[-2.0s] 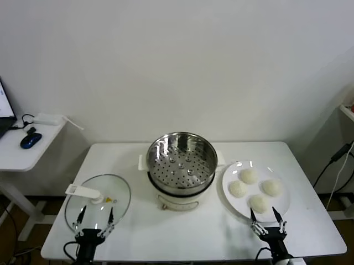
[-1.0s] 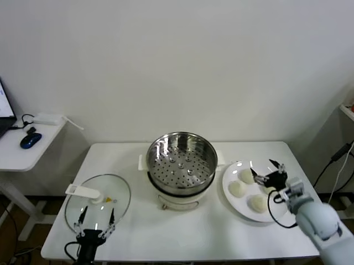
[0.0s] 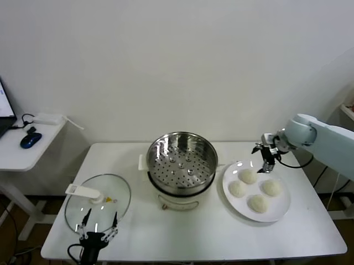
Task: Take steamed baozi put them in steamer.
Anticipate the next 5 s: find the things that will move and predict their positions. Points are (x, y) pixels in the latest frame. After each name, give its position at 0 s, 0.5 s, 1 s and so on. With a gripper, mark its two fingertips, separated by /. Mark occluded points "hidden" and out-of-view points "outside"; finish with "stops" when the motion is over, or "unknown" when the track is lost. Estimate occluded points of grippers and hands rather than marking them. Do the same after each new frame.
white baozi: (248, 176) (248, 176) (248, 176) (248, 175) (247, 175) (246, 170) (238, 152) (209, 134) (184, 135) (179, 144) (178, 147)
robot's right gripper: (257, 154)/(262, 173) (257, 158)/(263, 176) (253, 166)/(258, 182) (251, 166)/(254, 183) (249, 167)/(252, 181) (250, 163)/(253, 174) (237, 139)/(242, 151) (198, 124)/(208, 135) (177, 128)/(190, 136) (174, 139)/(187, 145) (171, 136)/(188, 145)

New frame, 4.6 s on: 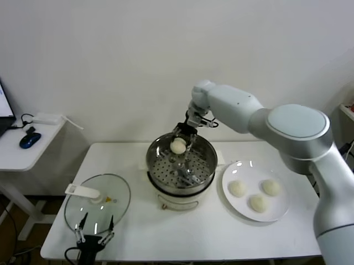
white baozi: (237, 189) (237, 189) (237, 189) (237, 189) (237, 189) (237, 189) (237, 188) (236, 188) (237, 182) (224, 163) (198, 143)
robot's right gripper: (173, 140)/(186, 146) (172, 135)/(189, 144) (189, 134)/(208, 144) (219, 144)/(233, 161) (241, 158)/(249, 176) (244, 170)/(250, 187) (238, 174)/(242, 191) (236, 178)/(239, 192) (237, 175)/(240, 187) (229, 150)/(234, 163) (194, 132)/(198, 145)

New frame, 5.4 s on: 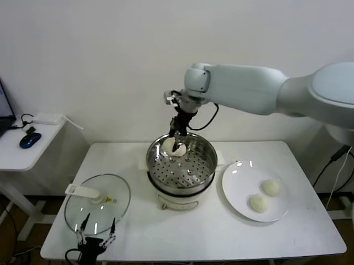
white baozi: (171, 146) (165, 160) (165, 162) stops
white baozi: (259, 203) (259, 203) (259, 203) (259, 203) (259, 203) (259, 203) (259, 203) (258, 203) (257, 193) (230, 188) (203, 183)
robot's right gripper: (170, 139)/(173, 151) (164, 152)/(167, 164) (165, 147)/(168, 164) (197, 138)/(203, 155) (242, 163)/(253, 180) (254, 184)/(263, 202) (257, 192)/(265, 211) (257, 193)/(264, 210) (255, 186)/(261, 199) (225, 149)/(235, 161) (186, 156)/(201, 163)

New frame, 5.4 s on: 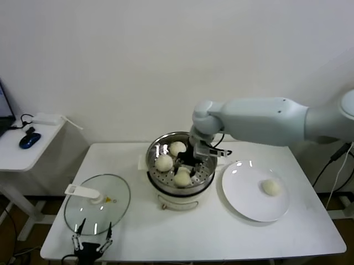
white baozi: (272, 187) (272, 187) (272, 187) (272, 187) (272, 187) (272, 187) (270, 187) (268, 180) (245, 157) (214, 148) (203, 153)
robot's right gripper: (176, 172)/(191, 176) (170, 172)/(191, 177) (212, 148)/(232, 159) (258, 158)/(270, 177) (273, 173)/(282, 192) (273, 173)/(281, 191) (270, 177)/(277, 194) (271, 177)/(276, 189) (251, 151)/(256, 163) (216, 138)/(220, 151) (200, 146)/(203, 158)

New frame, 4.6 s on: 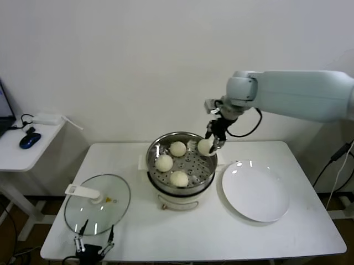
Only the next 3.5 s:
white baozi: (207, 147) (202, 155) (198, 161) stops
robot's left gripper: (88, 218)/(113, 222) (87, 219)/(111, 223) (86, 219)/(111, 224) (87, 218)/(111, 222) (90, 212)/(114, 217) stops
robot's right gripper: (210, 139)/(214, 152) (199, 149)/(203, 161) (198, 152)/(202, 166) (202, 138)/(206, 156) (204, 125)/(200, 145) (215, 119)/(201, 138) (236, 140)/(215, 150) (261, 176)/(239, 179)

